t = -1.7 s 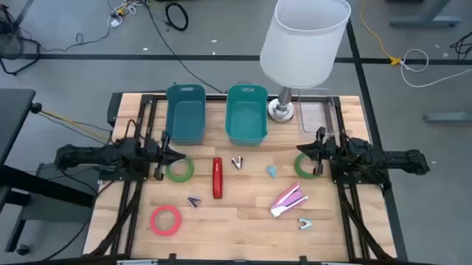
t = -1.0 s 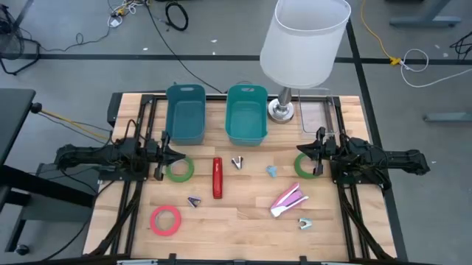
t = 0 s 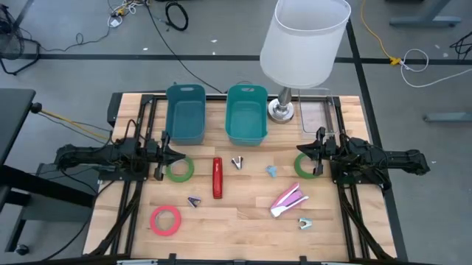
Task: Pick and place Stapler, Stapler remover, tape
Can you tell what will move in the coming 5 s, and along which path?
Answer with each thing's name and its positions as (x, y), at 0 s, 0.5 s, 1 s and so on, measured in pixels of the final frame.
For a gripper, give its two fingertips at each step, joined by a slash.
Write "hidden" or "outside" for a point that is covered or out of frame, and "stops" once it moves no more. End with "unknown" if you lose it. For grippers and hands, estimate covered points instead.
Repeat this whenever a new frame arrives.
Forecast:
robot's right gripper: (296, 147)/(296, 147) (296, 147)/(296, 147) (296, 147)/(296, 147) (296, 147)/(296, 147) (296, 147)/(296, 147) (296, 147)/(297, 147) (301, 142)/(301, 142) (320, 132)/(320, 131) (345, 122)/(345, 122) (373, 103)/(372, 103) (399, 79)/(398, 79)

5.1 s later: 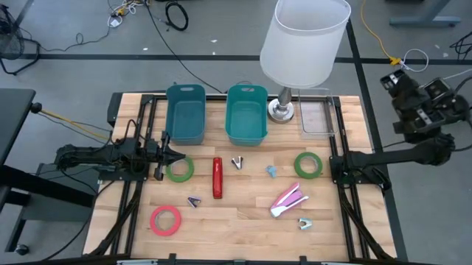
robot's right gripper: (401, 75)/(401, 74) (392, 66)/(391, 65) (347, 93)/(347, 92) (331, 111)/(331, 110) (321, 127)/(321, 126) (319, 136)/(319, 136) (317, 152)/(317, 152) (310, 165)/(310, 164) (307, 167)/(308, 162) (304, 168)/(309, 159) (299, 168)/(304, 160)

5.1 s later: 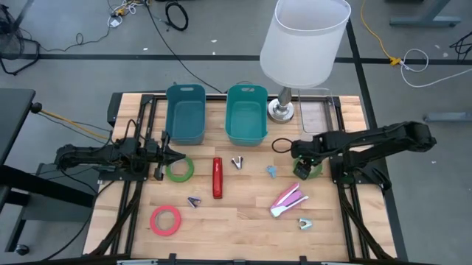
green tape roll: (308, 165) (308, 165) (308, 165) (308, 165) (305, 163) (299, 160) (293, 157) (290, 151) (291, 142) (294, 136) (295, 135)
robot's right gripper: (299, 169)/(305, 161) (297, 170)/(304, 163) (293, 171)/(301, 165) (293, 173)/(299, 167) (294, 172)/(297, 169) (293, 173)/(296, 171) (283, 166)/(286, 164) (279, 158)/(282, 156) (280, 154)/(283, 152) (286, 144)/(289, 142) (286, 144)/(289, 142)

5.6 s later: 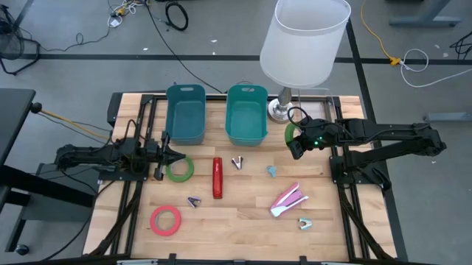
green tape roll: (296, 133) (296, 133) (296, 133) (283, 127) (265, 121) (257, 113) stops
robot's right gripper: (286, 143)/(289, 141) (286, 143)/(289, 141) (286, 143)/(289, 141) (274, 136)/(276, 134) (256, 131)/(258, 128) (246, 122)/(249, 119) stops

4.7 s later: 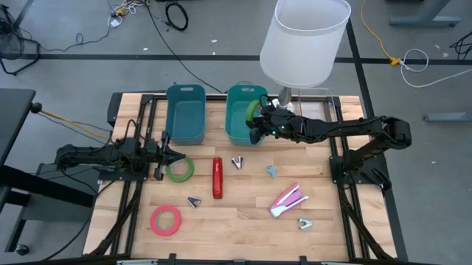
green tape roll: (254, 113) (254, 113) (254, 115) (255, 119) (258, 117) (257, 118) (255, 117) (252, 110) (249, 108) (245, 115) (244, 117)
robot's right gripper: (246, 122)/(248, 120) (246, 122)/(248, 120) (245, 122)/(249, 119) (243, 125)/(250, 119) (249, 122)/(256, 117) (246, 121)/(253, 117) (246, 121)/(252, 117) (242, 119)/(247, 114) (246, 115)/(252, 108) (244, 122)/(250, 115) (270, 152)/(272, 142)

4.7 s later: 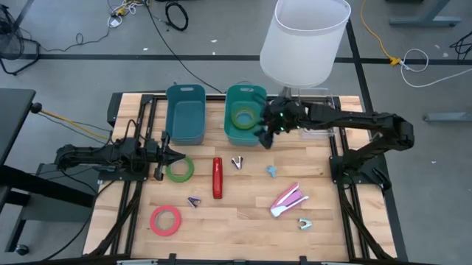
light blue staple remover: (271, 171) (271, 171) (271, 171) (271, 171) (271, 171) (271, 171) (271, 171) (271, 170) (270, 169) (265, 165) (266, 153)
robot's right gripper: (253, 134)/(257, 125) (274, 161)/(277, 150) (275, 169)/(279, 160) (275, 173)/(279, 166) (274, 170)/(278, 164) (271, 173)/(274, 167) (272, 173)/(273, 170) (272, 172)/(273, 170) (272, 171)/(272, 171) (265, 167)/(265, 167) (265, 156)/(265, 156)

